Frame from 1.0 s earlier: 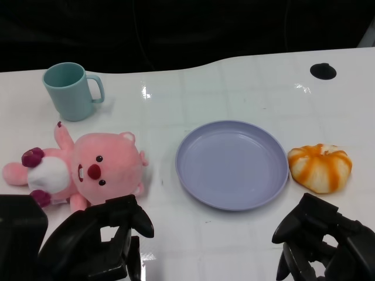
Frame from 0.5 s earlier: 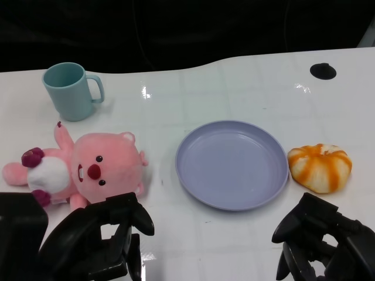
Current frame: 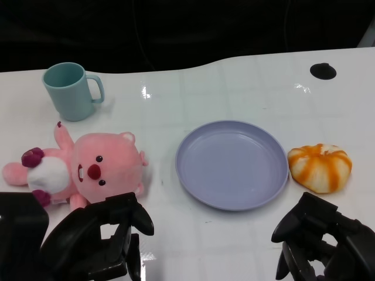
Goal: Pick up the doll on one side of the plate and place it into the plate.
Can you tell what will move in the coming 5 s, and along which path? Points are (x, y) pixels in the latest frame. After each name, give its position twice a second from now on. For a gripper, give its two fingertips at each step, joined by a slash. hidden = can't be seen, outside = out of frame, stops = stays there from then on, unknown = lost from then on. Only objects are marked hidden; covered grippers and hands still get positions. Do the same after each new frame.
pink plush doll: (81, 170) (81, 170) (81, 170) (81, 170) (81, 170) (81, 170) (81, 168) (79, 162) (82, 157) (106, 138) (164, 125)
left gripper: (126, 222)/(152, 234) (124, 215)/(152, 223) (122, 199)/(148, 187) (116, 198)/(129, 140) (85, 189)/(93, 116) (67, 185)/(76, 119) (58, 188)/(70, 140) (55, 185)/(69, 145) (60, 180)/(69, 143) (82, 162)/(90, 123) (138, 149)/(149, 107)
right gripper: (285, 242)/(273, 241) (284, 242)/(272, 241) (280, 241)/(267, 240) (279, 240)/(266, 240) (280, 239)/(267, 239) (280, 240)/(268, 240) (280, 242)/(267, 241) (279, 244)/(267, 243) (279, 244)/(267, 244) (277, 244)/(265, 244) (274, 246)/(261, 245)

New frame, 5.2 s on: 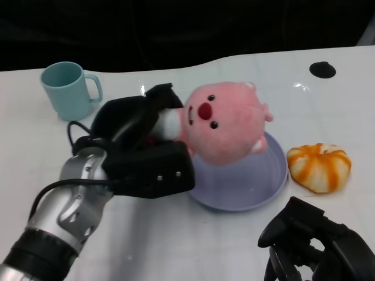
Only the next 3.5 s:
pink plush doll: (195, 124) (223, 137) (232, 142) (229, 142) (227, 146) stops
left gripper: (167, 148)/(179, 105) (194, 156)/(206, 117) (204, 160)/(217, 117) (202, 160)/(216, 111) (191, 166)/(207, 112) (171, 174)/(187, 131) (139, 179)/(173, 176) (132, 206)/(162, 214)

